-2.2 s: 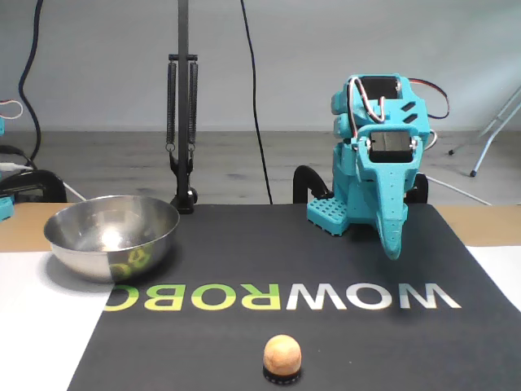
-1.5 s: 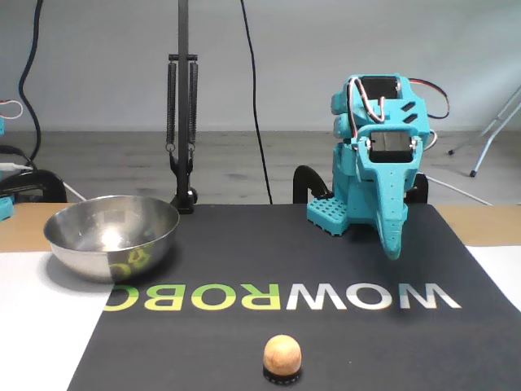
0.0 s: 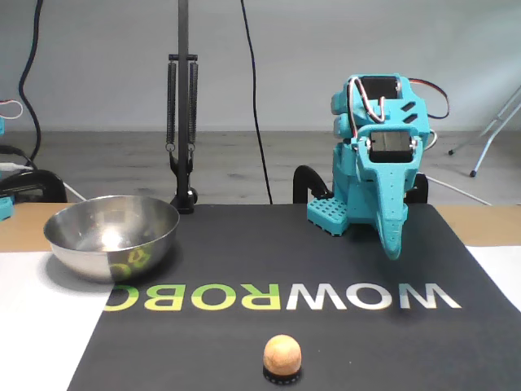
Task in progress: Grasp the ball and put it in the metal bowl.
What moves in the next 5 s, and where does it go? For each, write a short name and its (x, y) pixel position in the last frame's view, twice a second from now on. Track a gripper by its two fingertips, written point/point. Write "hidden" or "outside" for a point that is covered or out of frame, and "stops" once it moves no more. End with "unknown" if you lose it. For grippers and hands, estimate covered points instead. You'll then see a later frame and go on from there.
turquoise gripper: (393, 257)/(392, 253) (393, 257)/(392, 253) (393, 257)/(392, 253) (393, 258)/(392, 254) (393, 258)/(392, 254) (393, 258)/(392, 254) (393, 258)/(392, 254) (393, 246)/(392, 242) (395, 208)/(395, 205) (397, 191)/(396, 188) (397, 211)/(396, 208)

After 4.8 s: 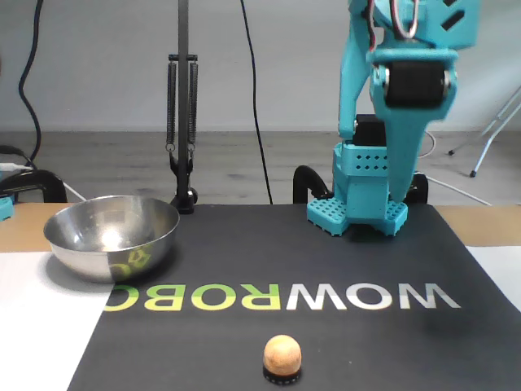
turquoise gripper: (398, 200)/(397, 196) (396, 228)/(395, 225) (396, 228)/(395, 225) (395, 228)/(394, 225) (388, 232)/(387, 229) (359, 247)/(360, 244) (336, 254)/(339, 251) (312, 260)/(316, 256) (288, 277)/(294, 274) (271, 285)/(276, 282) (260, 290)/(267, 287)

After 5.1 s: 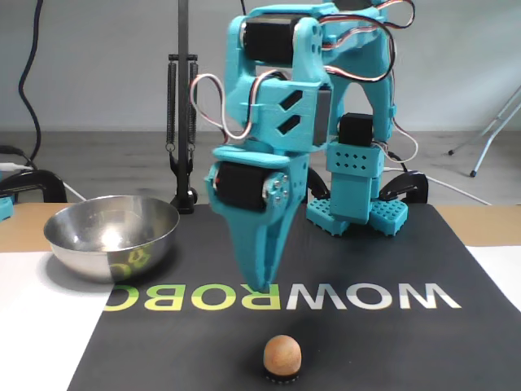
turquoise gripper: (258, 291)/(265, 288) (259, 298)/(266, 296) (265, 305)/(271, 303) (271, 316)/(277, 313) (276, 328)/(282, 324) (282, 333)/(288, 330) stops

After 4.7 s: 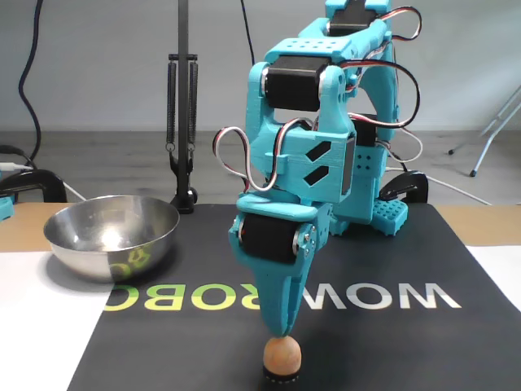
turquoise gripper: (279, 336)/(285, 332) (279, 336)/(285, 332) (278, 337)/(286, 332) (275, 340)/(289, 328) (275, 340)/(289, 327) (272, 346)/(289, 327) (271, 349)/(289, 327) (272, 351)/(290, 329) (273, 356)/(289, 334) stops

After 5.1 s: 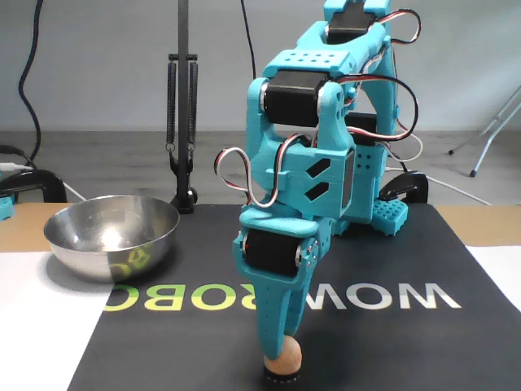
wooden ball with black base: (282, 358) (282, 358) (282, 358) (282, 358) (281, 355) (279, 349) (280, 314) (278, 277) (258, 257) (229, 243) (200, 229)
turquoise gripper: (273, 358)/(289, 336) (274, 357)/(289, 336) (274, 357)/(289, 336) (274, 357)/(289, 336) (272, 353)/(288, 332) (270, 346)/(286, 326) (271, 308)/(288, 291) (268, 269)/(287, 256) (248, 247)/(268, 237) (217, 233)/(241, 226) (186, 219)/(214, 215)

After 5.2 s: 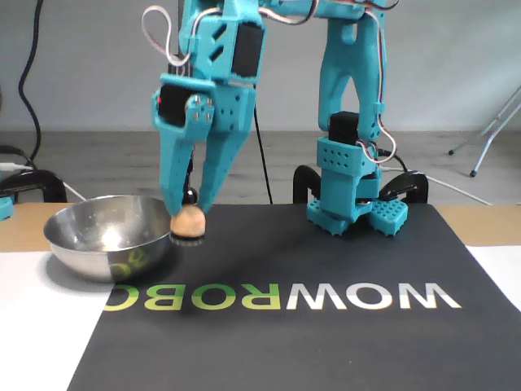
wooden ball with black base: (188, 224) (160, 206) (149, 209) (128, 213) (125, 218) (125, 218) (125, 219) (127, 230) (129, 241) stops
turquoise gripper: (174, 213)/(203, 210) (146, 193)/(176, 194) (134, 198)/(164, 198) (113, 202)/(143, 202) (111, 208)/(140, 207) (111, 207)/(140, 206) (110, 207)/(140, 206) (108, 207)/(139, 207) (108, 207)/(139, 207) (119, 206)/(139, 207) (133, 204)/(139, 207)

